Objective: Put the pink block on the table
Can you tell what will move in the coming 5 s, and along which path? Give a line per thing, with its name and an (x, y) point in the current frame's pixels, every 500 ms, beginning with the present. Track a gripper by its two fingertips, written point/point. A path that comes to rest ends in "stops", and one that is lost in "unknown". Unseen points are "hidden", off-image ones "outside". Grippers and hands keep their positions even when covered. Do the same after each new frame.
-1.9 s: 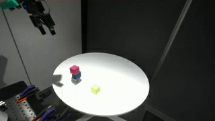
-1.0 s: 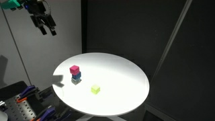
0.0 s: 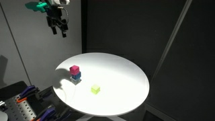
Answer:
gripper: (64, 37)/(55, 35) (68, 40)/(59, 37) (71, 42)/(63, 39) (73, 47)/(65, 44) (74, 53)/(66, 49) (76, 57)/(68, 54) (76, 60)/(69, 57) (76, 60)/(69, 57) (77, 62)/(69, 59) (77, 65)/(69, 62) (77, 67)/(70, 63)

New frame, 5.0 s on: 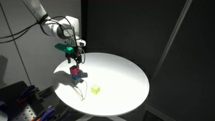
pink block: (75, 70) (75, 70) (75, 70) (75, 70) (75, 70) (75, 71) (75, 70) (75, 69) (78, 70) (81, 72) (83, 75)
gripper: (77, 67)/(70, 63) (78, 68)/(70, 65) (78, 69)/(70, 65) (78, 70)/(71, 67) (78, 72)/(70, 69) (76, 72)/(72, 70) (76, 72)/(71, 70) (76, 70)/(71, 68) (79, 72)/(74, 69) (82, 74)/(78, 71) (84, 76)/(79, 74)

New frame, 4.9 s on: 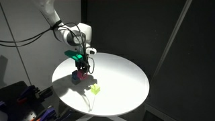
pink block: (82, 75) (84, 77) (86, 78) (88, 80) (89, 80) (89, 80) (89, 81) (89, 81) (89, 82) (89, 83) (88, 85)
gripper: (83, 76)/(79, 73) (86, 78)/(81, 75) (88, 80)/(83, 77) (90, 81)/(86, 79) (91, 82)/(87, 79) (91, 81)/(86, 79) (90, 82)/(86, 80) (90, 83)/(86, 80) (91, 83)/(86, 81) (91, 83)/(87, 81) (93, 84)/(85, 79)

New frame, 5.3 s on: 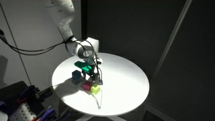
gripper: (92, 84)/(85, 79) (91, 83)/(83, 78) (91, 80)/(83, 75) (89, 76)/(82, 72) (85, 73)/(77, 69) (80, 71)/(74, 66) (79, 69)/(72, 64) (77, 67)/(71, 62) (75, 64)/(69, 60) (74, 61)/(68, 57) (70, 60)/(64, 55)

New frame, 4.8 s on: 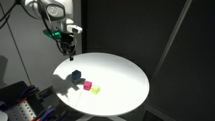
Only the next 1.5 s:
gripper: (71, 61)/(65, 56) (69, 59)/(63, 54) (69, 57)/(64, 52) (69, 57)/(64, 52)

